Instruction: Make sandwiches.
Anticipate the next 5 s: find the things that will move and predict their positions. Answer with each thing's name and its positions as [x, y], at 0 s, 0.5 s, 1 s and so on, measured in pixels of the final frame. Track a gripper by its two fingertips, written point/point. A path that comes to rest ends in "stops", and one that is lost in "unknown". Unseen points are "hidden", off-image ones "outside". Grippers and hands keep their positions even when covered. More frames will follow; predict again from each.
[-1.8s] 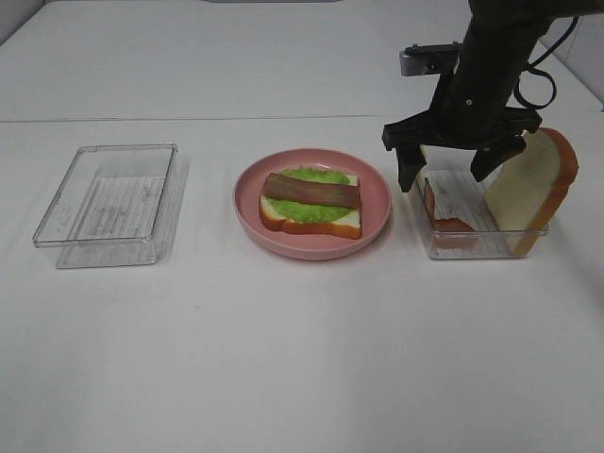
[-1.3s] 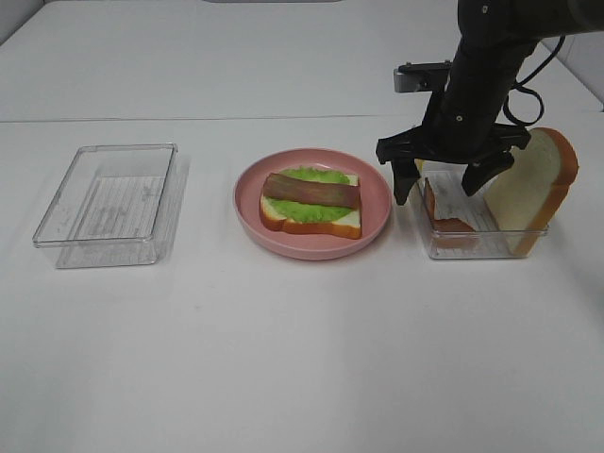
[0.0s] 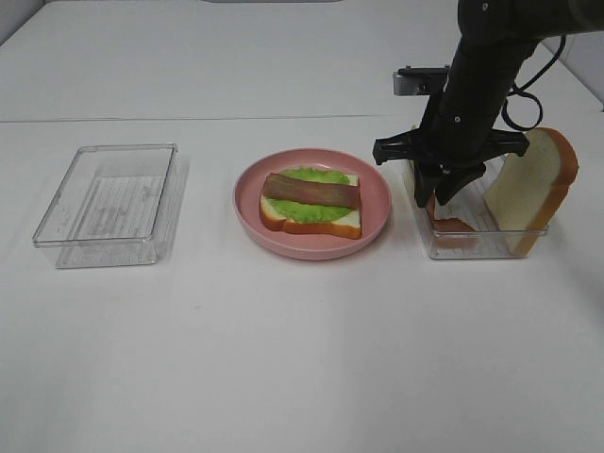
bacon strip: [444, 218] [436, 196] [373, 139] [313, 105] [263, 169] [254, 196] [277, 187] [295, 183] [302, 187] [306, 193] [309, 196]
black robot gripper: [421, 208]/[441, 205] [431, 181]/[436, 180] [377, 117]/[381, 118] [321, 78]/[326, 81] [262, 144]/[267, 147] [266, 178]/[270, 181] [298, 170]/[303, 171] [317, 163]/[321, 164] [308, 154]/[338, 145] [294, 144]/[354, 123] [316, 106]/[401, 90]

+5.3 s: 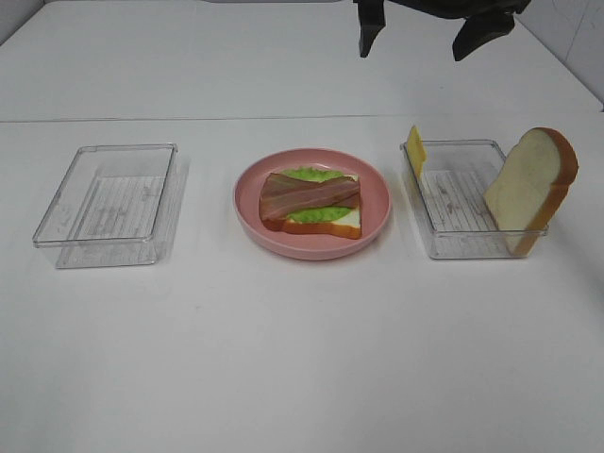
yellow cheese slice: [416, 155] [416, 155] [416, 155] [417, 155] [417, 155] [401, 131] [381, 102] [343, 86] [303, 119] [291, 150] [283, 175]
black robot gripper: [363, 58]/[457, 60] [377, 122]/[462, 126] [370, 161]/[448, 161] [389, 161]/[435, 160] [408, 161]/[423, 159] [396, 133]/[403, 133] [376, 97]/[381, 100] [337, 75]/[341, 82] [301, 108]/[305, 115] [292, 139]/[295, 147] [286, 162]/[295, 170]

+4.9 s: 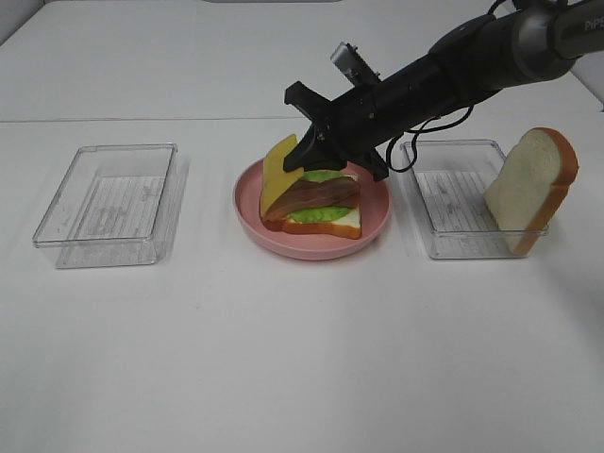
yellow cheese slice: [281, 174] [292, 180] [302, 186] [312, 192] stops
white bread slice: [530, 191] [530, 191] [530, 191] [530, 191] [530, 191] [530, 191] [530, 191] [538, 167] [528, 108] [393, 120] [310, 136]
black robot gripper: [284, 164]/[288, 172] [294, 153]/[321, 163] [305, 142]/[355, 155] [315, 131]/[388, 146] [445, 101]/[536, 116] [505, 138]/[598, 147] [519, 173]/[579, 169] [538, 154]/[577, 142] [533, 93]/[576, 83] [401, 107]/[440, 105] [319, 125]/[354, 128]

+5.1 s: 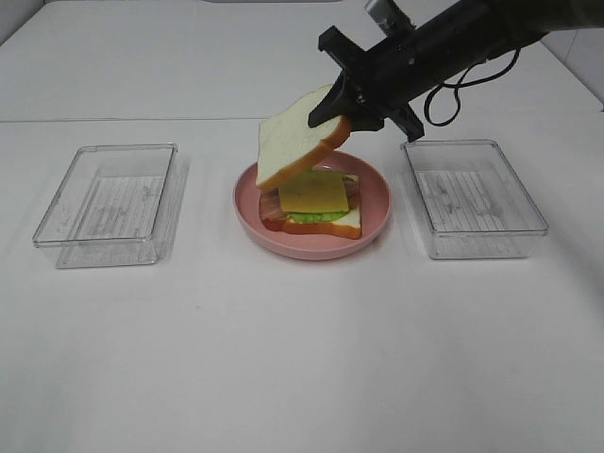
white bread slice: [302, 138] [299, 162] [304, 169] [309, 176] [314, 183] stops
black robot gripper: [311, 126]/[345, 130] [307, 151]/[340, 155] [322, 143]/[367, 151] [338, 135]/[395, 148] [354, 127]/[423, 144] outside outside outside outside outside outside

